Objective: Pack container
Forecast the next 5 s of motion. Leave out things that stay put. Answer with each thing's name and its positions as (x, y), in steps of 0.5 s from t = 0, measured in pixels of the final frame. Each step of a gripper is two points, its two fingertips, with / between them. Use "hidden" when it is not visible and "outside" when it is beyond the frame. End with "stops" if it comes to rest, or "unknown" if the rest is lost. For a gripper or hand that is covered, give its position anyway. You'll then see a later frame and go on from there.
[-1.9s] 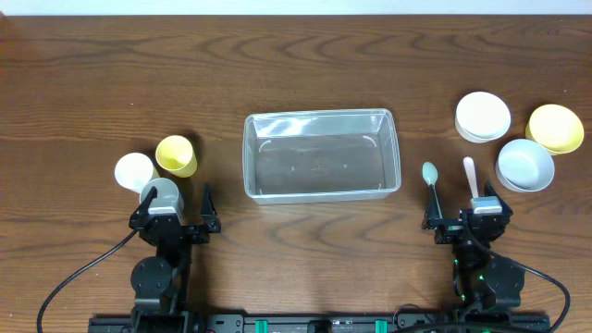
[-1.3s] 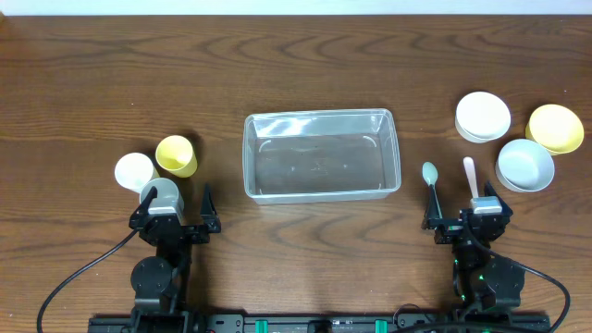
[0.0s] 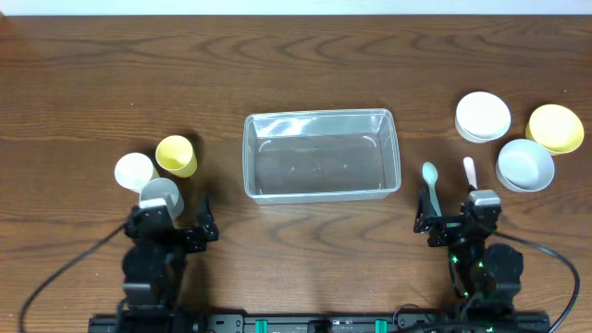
yellow cup: (177, 156) (177, 156) (177, 156) (177, 156) (177, 156) (176, 157) (184, 144) (208, 131) (269, 131) (268, 134) (267, 136)
robot's left gripper: (156, 202)/(204, 195) (136, 163)/(192, 153) (150, 142)/(202, 135) (159, 152)/(205, 144) (171, 162)/(208, 156) (187, 160)/(194, 159) (191, 156)/(191, 156) (218, 120)/(219, 120) (287, 139)/(287, 139) (288, 146)/(289, 146) (280, 141)/(280, 141)
robot's right gripper: (421, 191)/(467, 188) (423, 174)/(470, 175) (419, 173)/(466, 177) (419, 181)/(466, 185) (419, 182)/(466, 186) (419, 183)/(466, 187) (419, 184)/(466, 188) (419, 184)/(466, 188) (419, 187)/(466, 192) stops

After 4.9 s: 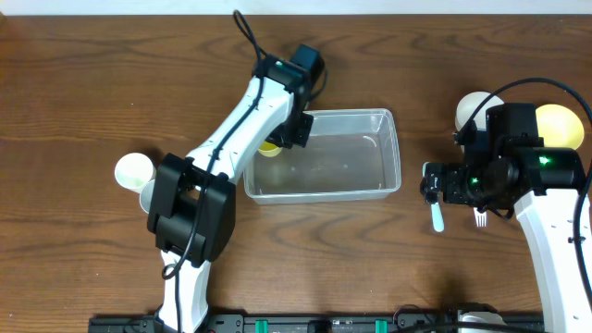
grey cup: (162, 198) (162, 198) (162, 198) (162, 198) (162, 198) (162, 198) (162, 198) (164, 200) (170, 185) (208, 161) (257, 165)
robot's left gripper: (283, 143)/(284, 143) (277, 147)/(278, 147) (264, 149)/(286, 156) (192, 134)/(237, 139) (122, 171)/(172, 157) (157, 193)/(198, 182) (172, 200)/(196, 194) (183, 198)/(186, 197) (183, 198)/(184, 198) (234, 148)/(235, 149) (276, 167)/(277, 167)

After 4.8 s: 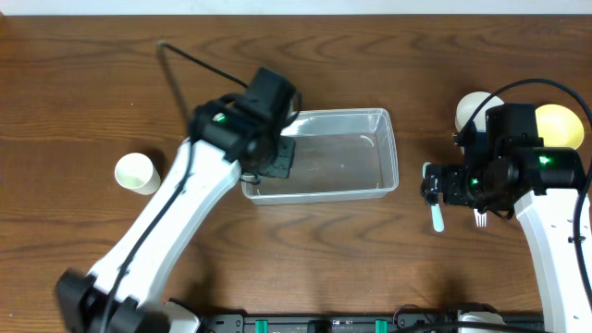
grey cup: (253, 163) (261, 168) (263, 173) stops
white cup: (137, 173) (137, 173) (137, 173) (137, 173) (137, 173) (137, 173) (137, 174) (136, 177) (138, 176) (151, 166) hidden
robot's left gripper: (272, 160)/(273, 161) (278, 172)/(279, 172) (278, 181)/(279, 181) (266, 182)/(287, 187) (218, 128)/(258, 134) (106, 146)/(142, 130) (127, 168)/(159, 154) (143, 180)/(163, 171) (152, 178)/(154, 178) (169, 162)/(170, 162) (265, 121)/(266, 121)

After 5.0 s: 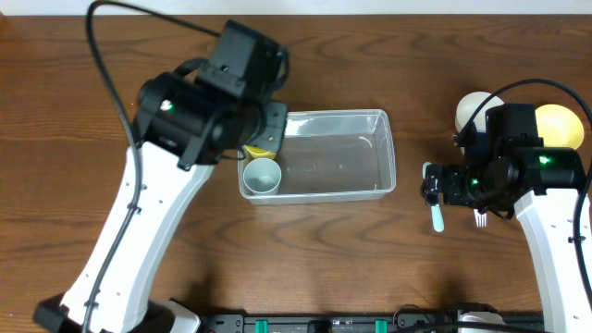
white cup: hidden hidden (288, 128) (290, 140) stops
robot's left gripper: (265, 121)/(266, 121) (296, 118)/(297, 118) (304, 135)/(305, 135) (305, 144)/(306, 144) (299, 145)/(311, 149) (284, 120)/(300, 126) (161, 121)/(190, 123) (173, 168)/(205, 167) (182, 191)/(216, 187) (158, 194)/(194, 183) (158, 194)/(194, 183)
robot's right gripper: (422, 190)/(470, 194) (422, 190)/(470, 194) (422, 190)/(470, 194) (422, 190)/(470, 194) (422, 190)/(470, 194) (423, 191)/(470, 195) (422, 184)/(469, 191) (428, 177)/(476, 186) (471, 102)/(526, 112) (472, 95)/(522, 96) (446, 118)/(486, 118)

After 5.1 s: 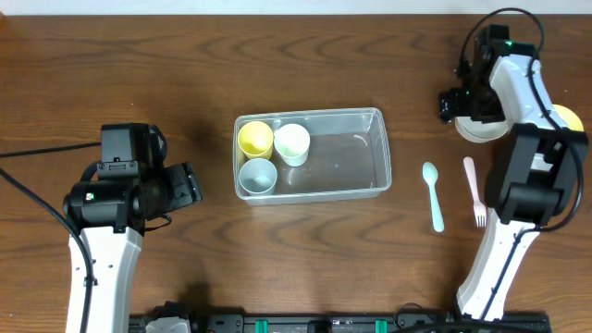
white bowl: (483, 117) (484, 117) (484, 110) (464, 97) (390, 88) hidden (346, 150) (343, 155) (344, 154) (345, 152) (348, 149)
robot's right gripper: (444, 122)/(481, 122) (457, 120)/(465, 121) (458, 120)/(458, 120) (459, 85)/(459, 85) (358, 110)/(358, 110) (334, 151)/(334, 151) (329, 159)/(338, 152) (331, 155)/(336, 152) (346, 150)/(346, 150) (356, 146)/(356, 146) (362, 138)/(362, 138)

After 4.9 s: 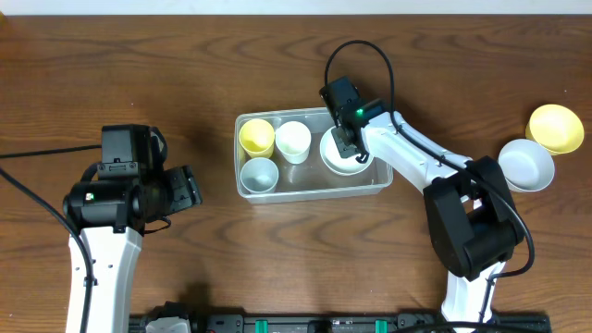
grey bowl: (525, 166) (525, 166) (525, 166) (525, 166) (525, 169) (518, 165) (500, 133) hidden hidden (346, 151) (346, 151)
robot's right gripper: (362, 139)/(362, 139) (358, 140)/(364, 138) (473, 102)/(516, 115) (507, 141)/(541, 161) (487, 163)/(510, 174) (497, 167)/(497, 167) (450, 106)/(450, 106) (338, 137)/(342, 133) (334, 143)/(337, 141) (376, 111)/(402, 104) (534, 82)/(573, 93)

